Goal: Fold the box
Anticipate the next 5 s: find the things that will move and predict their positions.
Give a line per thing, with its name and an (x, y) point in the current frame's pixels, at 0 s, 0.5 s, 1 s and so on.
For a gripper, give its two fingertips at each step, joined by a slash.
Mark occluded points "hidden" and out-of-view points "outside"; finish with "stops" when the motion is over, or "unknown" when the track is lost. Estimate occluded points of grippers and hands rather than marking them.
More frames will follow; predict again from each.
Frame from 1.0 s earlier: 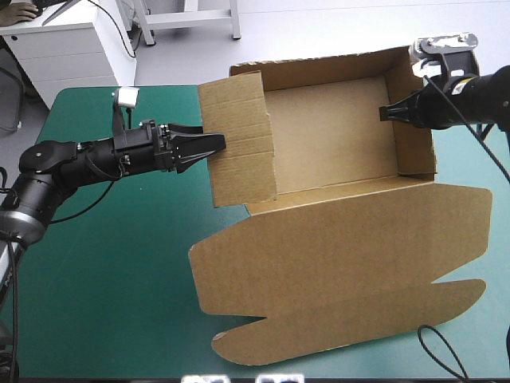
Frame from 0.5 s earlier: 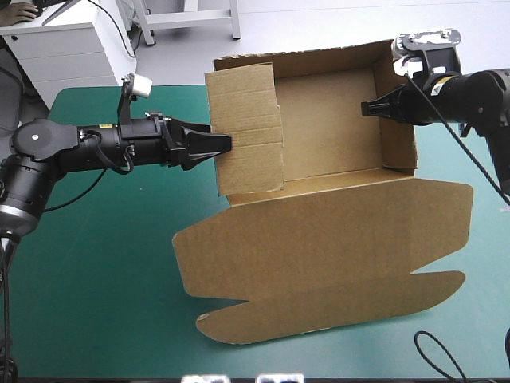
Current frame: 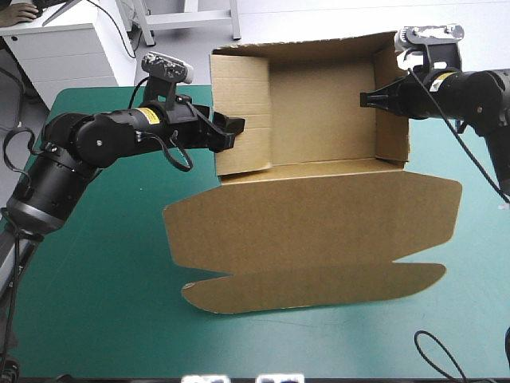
brown cardboard box: (311, 180) (288, 197) (280, 232) (278, 260) (278, 268) stops
left gripper: (244, 126)/(241, 120) (222, 136)/(218, 130) (220, 164)/(215, 158) (224, 185)/(219, 180) (222, 193)/(214, 187) (226, 196)/(205, 186) (216, 177)/(193, 166) (180, 190)/(160, 164) (142, 221)/(126, 178) (124, 301)/(112, 252) (129, 334)/(115, 290)
right gripper: (382, 109)/(389, 108) (359, 122)/(366, 121) (346, 148)/(353, 148) (339, 174)/(346, 173) (328, 185)/(342, 182) (315, 189)/(350, 182) (317, 170)/(357, 162) (323, 159)/(362, 150) (328, 153)/(367, 144) (323, 156)/(362, 148) (318, 168)/(357, 161)

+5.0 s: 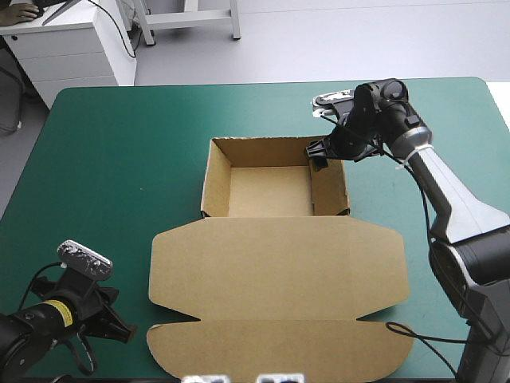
brown cardboard box: (279, 269) (279, 269) (343, 238) (412, 216) (440, 209) (442, 206) (437, 203) stops
left gripper: (130, 336)/(116, 292) (130, 335)/(116, 290) (132, 333)/(119, 289) (132, 332)/(120, 288) (132, 332)/(120, 288) (132, 332)/(120, 288) (132, 332)/(120, 288) (133, 331)/(120, 287) (135, 328)/(122, 282) (136, 326)/(123, 280) (137, 320)/(125, 272)
right gripper: (318, 169)/(357, 162) (329, 181)/(343, 178) (377, 145)/(386, 142) (474, 134)/(480, 133) (508, 135)/(508, 136) (508, 134)/(508, 137) (504, 133)/(508, 139) (499, 127)/(508, 132) (426, 108)/(460, 108) (348, 128)/(376, 104) (384, 244)/(400, 201)

